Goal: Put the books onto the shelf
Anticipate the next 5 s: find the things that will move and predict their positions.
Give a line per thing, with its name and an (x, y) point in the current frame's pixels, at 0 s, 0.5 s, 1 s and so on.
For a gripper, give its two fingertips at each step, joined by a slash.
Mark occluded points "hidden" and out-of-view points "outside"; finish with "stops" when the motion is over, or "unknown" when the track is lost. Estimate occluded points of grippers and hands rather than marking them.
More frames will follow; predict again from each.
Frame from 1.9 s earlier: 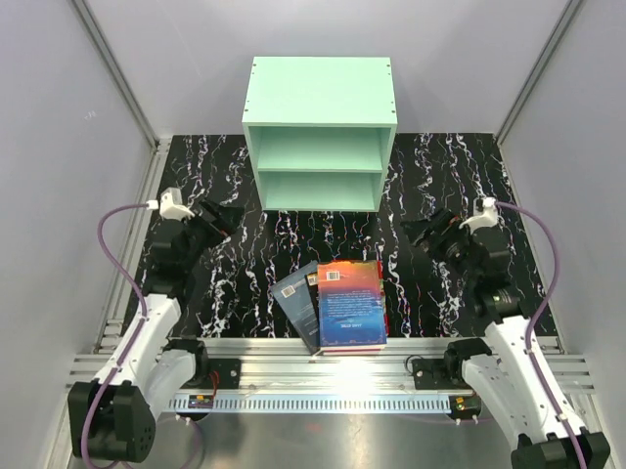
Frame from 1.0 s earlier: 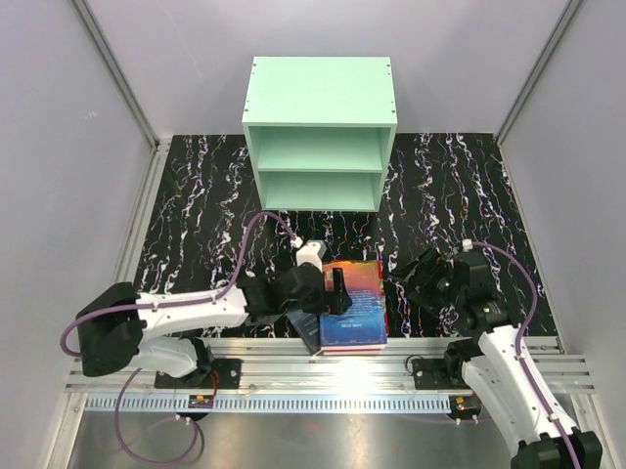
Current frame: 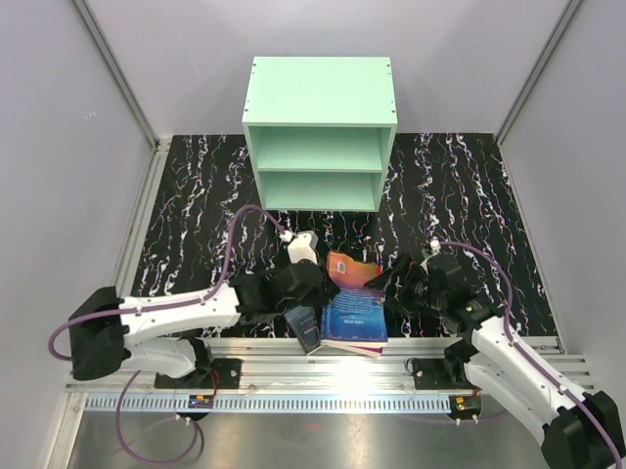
orange and blue book: (354, 301) (334, 244) (352, 128) (352, 99) (351, 84) stops
purple book: (354, 312) (358, 311) (372, 308) (393, 304) (407, 302) (407, 302) (407, 303) (397, 302) (388, 300) (376, 307) (370, 301)
red book: (359, 297) (359, 297) (362, 296) (363, 296) (364, 296) (364, 296) (364, 296) (355, 296) (341, 289) (336, 286) (338, 285)
black book: (337, 304) hidden (339, 304) (340, 304) (340, 304) (340, 304) (340, 304) (336, 304) (326, 300) stops
slate blue book: (311, 307) (310, 306) (310, 306) (310, 306) (310, 306) (310, 306) (310, 306) (305, 307) (295, 302) stops
robot's left gripper: (329, 288)/(336, 287) (304, 252)/(312, 253) (329, 111)/(337, 112) (323, 71)/(328, 67) (320, 71)/(341, 57) (275, 74)/(305, 61) (279, 213)/(312, 212) (286, 270)/(317, 270) (279, 283)/(309, 282) (311, 291)/(335, 296) (347, 320)/(366, 332)
robot's right gripper: (366, 285)/(384, 301) (365, 274)/(384, 289) (375, 278)/(395, 291) (381, 285)/(401, 297) (379, 285)/(400, 298) (380, 281)/(403, 294) (385, 288)/(413, 304) (366, 299)/(398, 306) (368, 294)/(370, 294) (363, 294)/(365, 295) (350, 289)/(353, 289)

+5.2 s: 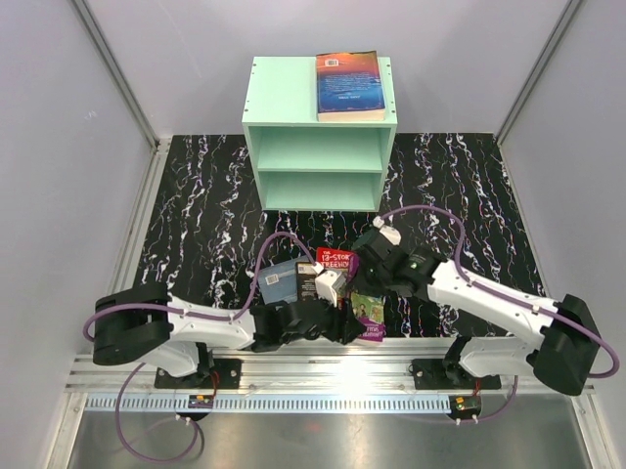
purple book: (368, 298) (370, 291) (364, 133) (349, 5) (344, 36) (342, 64) (340, 78) stops
robot's left gripper: (352, 319)/(366, 326) (346, 314)/(352, 317) (341, 190)/(349, 193) (334, 33)/(340, 32) (337, 73)/(339, 68) (332, 90)/(335, 85) (328, 102)/(341, 77) (296, 129)/(320, 109) (265, 119)/(272, 114) (287, 91)/(291, 89) (303, 87)/(307, 85)
robot's right gripper: (352, 289)/(354, 289) (358, 272)/(390, 284) (397, 259)/(425, 276) (407, 276)/(434, 293) (420, 284)/(445, 301) (418, 283)/(443, 301) (418, 284)/(443, 302) (419, 286)/(444, 304) (416, 288)/(441, 306) stops

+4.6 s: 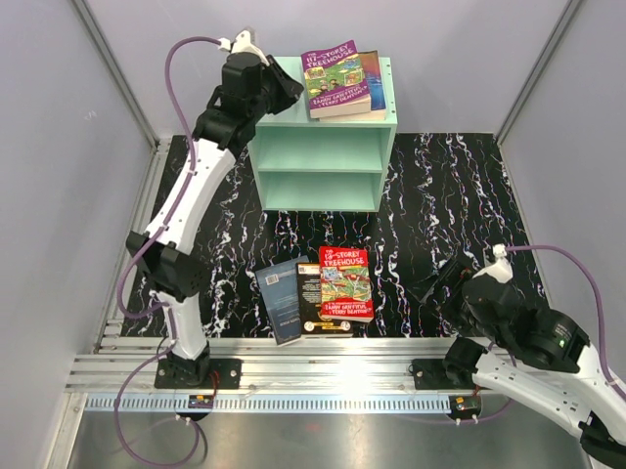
purple book: (336, 79) (339, 77) (350, 74) stops
red book: (345, 284) (345, 284) (345, 284) (345, 284) (345, 284) (344, 283) (339, 280) (332, 272) (337, 266) (346, 266) (349, 266)
robot's left gripper: (296, 88)/(300, 86) (304, 85)/(308, 83) (314, 80)/(319, 77) (253, 108)/(277, 100) (285, 263)/(313, 263) (306, 257)/(334, 257) (314, 255)/(339, 255) (327, 243)/(330, 243) (329, 242)/(332, 241) (341, 228)/(343, 227) (343, 236)/(345, 234)
robot's right gripper: (411, 287)/(437, 304) (413, 288)/(439, 305) (412, 289)/(438, 306) (392, 291)/(419, 305) (357, 297)/(386, 308) (351, 291)/(374, 303) (348, 290)/(361, 298) (341, 285)/(359, 297) (372, 285)/(387, 301) (367, 294)/(382, 310) (354, 287)/(362, 298)

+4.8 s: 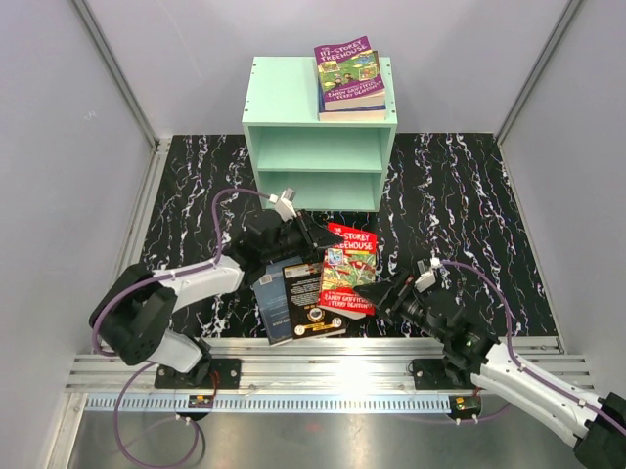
red book: (348, 270) (351, 260) (354, 251) (352, 251) (349, 257) (359, 228) (365, 200) (363, 181) (360, 164) stops
robot's left gripper: (340, 239)/(342, 238) (348, 225)/(348, 223) (345, 217)/(345, 215) (345, 217)/(345, 215) (335, 231)/(337, 230) (313, 216)/(330, 208) (321, 213)/(341, 206) (308, 224)/(327, 218) (296, 233)/(316, 228) (301, 219)/(323, 213) (324, 214)/(344, 212)
robot's right gripper: (355, 289)/(364, 301) (355, 284)/(361, 293) (357, 285)/(361, 294) (357, 284)/(358, 288) (360, 292)/(361, 292) (358, 252)/(360, 253) (371, 215)/(374, 216) (356, 207)/(358, 208) (371, 183)/(373, 185) (367, 171)/(371, 180) (377, 164)/(383, 178)

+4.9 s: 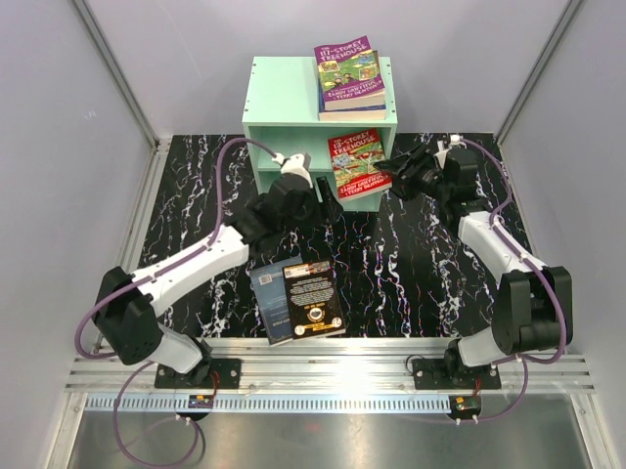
red book: (359, 164) (359, 160) (359, 157) (359, 151) (358, 145) stops
black book: (314, 300) (314, 300) (314, 300) (314, 300) (314, 300) (314, 300) (314, 300) (314, 300) (316, 300) (324, 295) (340, 264)
robot's left gripper: (319, 211)/(341, 208) (348, 210)/(354, 211) (349, 200)/(354, 201) (354, 191)/(359, 192) (356, 180)/(361, 181) (360, 193)/(365, 193) (278, 260)/(299, 259) (263, 294)/(290, 291) (284, 293)/(308, 290) (292, 292)/(316, 289) (290, 276)/(313, 272)
robot's right gripper: (376, 165)/(381, 179) (379, 166)/(383, 180) (379, 167)/(382, 181) (385, 173)/(388, 186) (400, 194)/(404, 206) (400, 215)/(405, 226) (372, 271)/(383, 286) (339, 294)/(355, 307) (327, 300)/(334, 307) (340, 303)/(341, 304) (353, 266)/(355, 267)

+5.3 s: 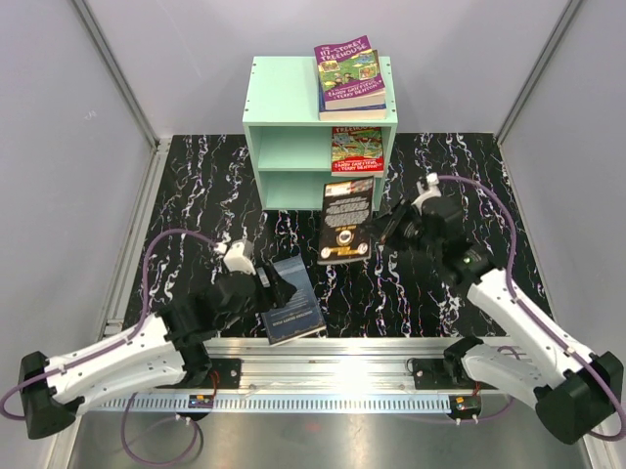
black book: (346, 221) (354, 183) (360, 168) (362, 162) (362, 155) (360, 147) (359, 141) stops
robot's left gripper: (271, 291)/(294, 287) (260, 299)/(283, 294) (306, 247)/(326, 247) (336, 201)/(349, 202) (340, 197)/(353, 198) (340, 184)/(353, 185) (337, 178)/(349, 179) (326, 187)/(344, 188) (245, 225)/(279, 220) (242, 301)/(273, 292) (273, 276)/(299, 265)
robot's right gripper: (363, 227)/(365, 228) (373, 179)/(374, 180) (379, 174)/(380, 176) (381, 167)/(381, 169) (384, 158)/(384, 164) (383, 161)/(384, 177) (381, 186)/(381, 201) (380, 208)/(381, 222) (360, 253)/(365, 266) (320, 290)/(328, 299) (304, 291)/(310, 299)

